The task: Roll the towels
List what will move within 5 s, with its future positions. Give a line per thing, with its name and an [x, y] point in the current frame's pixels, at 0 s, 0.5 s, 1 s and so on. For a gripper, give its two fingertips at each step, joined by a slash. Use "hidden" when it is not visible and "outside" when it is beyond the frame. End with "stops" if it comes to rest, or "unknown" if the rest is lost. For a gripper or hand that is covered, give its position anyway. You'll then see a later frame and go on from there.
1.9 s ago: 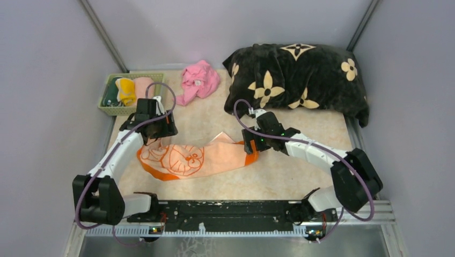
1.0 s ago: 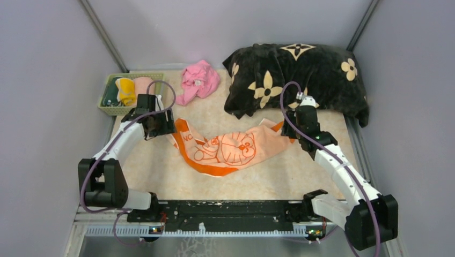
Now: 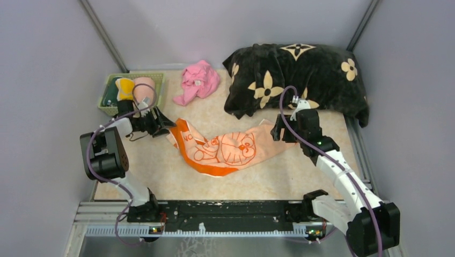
orange cartoon towel: [229, 148] [229, 148] [229, 148] [226, 146] [223, 143] [223, 143] [226, 121] [231, 136] [232, 138] [231, 138] [224, 133]
robot's left gripper: [169, 131]/[175, 125] [171, 131]/[176, 126] [172, 126]/[176, 122] [175, 129]/[175, 129] [152, 124]/[152, 124] [153, 127]/[153, 127] [131, 104]/[131, 104] [147, 120]/[147, 120] stops
robot's right gripper: [272, 131]/[287, 131] [270, 132]/[285, 131] [270, 132]/[285, 131] [271, 134]/[285, 135] [283, 140]/[297, 146] [285, 141]/[292, 145] [307, 115]/[308, 115] [296, 118]/[308, 121] [288, 153]/[300, 158] [285, 165]/[293, 170] [287, 130]/[289, 131]

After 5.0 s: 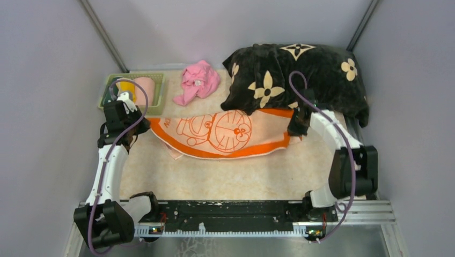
orange cartoon towel: [224, 133] [224, 133] [224, 133] [224, 133] [223, 133] [223, 133] [223, 134] [226, 136] [227, 133] [218, 120] [218, 123]
robot's left gripper: [149, 122]/[149, 122] [149, 123]/[149, 122] [149, 123]/[150, 123] [150, 123]/[151, 123] [151, 123]/[151, 123] [151, 123]/[152, 123] [151, 123]/[152, 123] [151, 123]/[152, 123] [150, 123]/[151, 123] [143, 106]/[143, 106] [92, 88]/[92, 88]
robot's right gripper: [289, 135]/[290, 135] [274, 128]/[286, 130] [275, 119]/[286, 122] [266, 117]/[277, 118] [262, 120]/[270, 120] [264, 118]/[270, 119] [266, 119]/[270, 120] [283, 127]/[284, 127] [296, 139]/[297, 139] [305, 107]/[306, 107] [355, 95]/[356, 95]

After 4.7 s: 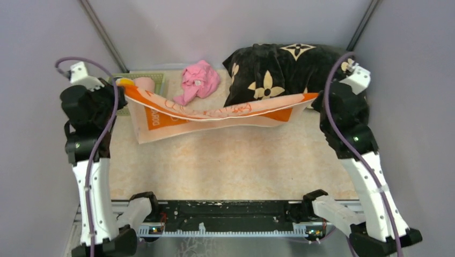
orange cartoon towel: [213, 114] [221, 130] [230, 146] [235, 149] [235, 139] [235, 144] [235, 148] [235, 150] stops
robot's left gripper: [121, 87]/[121, 87] [94, 104]/[94, 104] [147, 122]/[147, 122] [163, 109]/[163, 109] [162, 102]/[162, 102] [159, 119]/[159, 119] [154, 137]/[154, 137] [156, 150]/[156, 150] [157, 158]/[157, 158] [150, 153]/[150, 153] [151, 163]/[151, 163]
robot's right gripper: [323, 92]/[324, 93] [367, 106]/[368, 106] [317, 116]/[318, 116] [314, 113]/[314, 113] [316, 102]/[317, 102] [320, 121]/[321, 121] [321, 144]/[321, 145] [321, 156]/[321, 157] [317, 164]/[317, 165] [322, 159]/[323, 160] [317, 169]/[318, 170]

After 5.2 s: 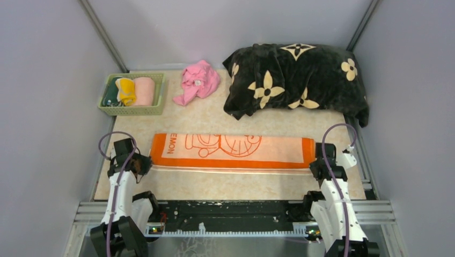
orange cartoon towel: [233, 153] [233, 153] [233, 153] [235, 151] [239, 146] [241, 147] stops
robot's left gripper: [150, 164]/[151, 163] [145, 166]/[149, 155] [140, 145]/[150, 133] [168, 136]/[177, 128] [170, 137]/[177, 129] [163, 146]/[171, 137] [153, 152]/[160, 140] [156, 138]/[167, 131] [157, 136]/[170, 132] stops
robot's right gripper: [317, 169]/[318, 170] [317, 156]/[323, 166] [311, 136]/[323, 148] [290, 133]/[301, 140] [298, 122]/[307, 131] [302, 124]/[311, 132] [301, 127]/[311, 134] [314, 129]/[324, 135] [316, 143]/[324, 147] [314, 146]/[320, 149] [323, 147]/[323, 147]

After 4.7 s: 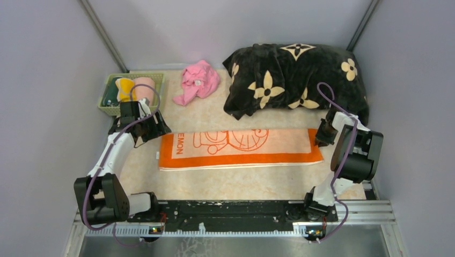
orange cartoon towel: [241, 148] [243, 148] [245, 148] [244, 148] [235, 148] [230, 149] stops
robot's left gripper: [158, 135]/[170, 131] [161, 134]/[173, 130] [175, 141]/[185, 137] [180, 149]/[189, 144] [181, 152]/[189, 148] [184, 154]/[189, 151] [187, 155]/[190, 154] [188, 155]/[190, 154] [185, 155]/[190, 153] [177, 148]/[186, 144] [200, 149]/[207, 147]
robot's right gripper: [315, 147]/[317, 147] [337, 142]/[338, 142] [316, 127]/[316, 128] [266, 130]/[267, 130] [227, 135]/[228, 135] [207, 139]/[207, 139] [204, 138]/[205, 138] [198, 141]/[199, 142] [191, 144]/[197, 145] [212, 136]/[225, 137] [245, 149]/[255, 152]

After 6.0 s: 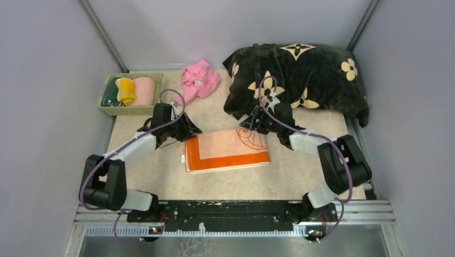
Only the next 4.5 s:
orange cartoon towel: [227, 150] [226, 152] [221, 155] [218, 157] [220, 154] [224, 151] [225, 150] [225, 150] [224, 149] [222, 147]
robot's left gripper: [196, 135]/[201, 131] [191, 142]/[196, 137] [197, 123]/[207, 119] [182, 138]/[194, 134] [189, 148]/[199, 144] [218, 125]/[227, 124] [186, 123]/[201, 119] [173, 147]/[187, 139] [183, 165]/[194, 156] [186, 173]/[196, 162]
robot's right gripper: [241, 124]/[250, 127] [249, 129]/[257, 133] [237, 162]/[246, 162] [244, 158]/[255, 155] [240, 172]/[250, 169] [229, 184]/[239, 180] [233, 175]/[243, 167] [230, 190]/[234, 180] [226, 188]/[229, 181] [224, 184]/[224, 184]

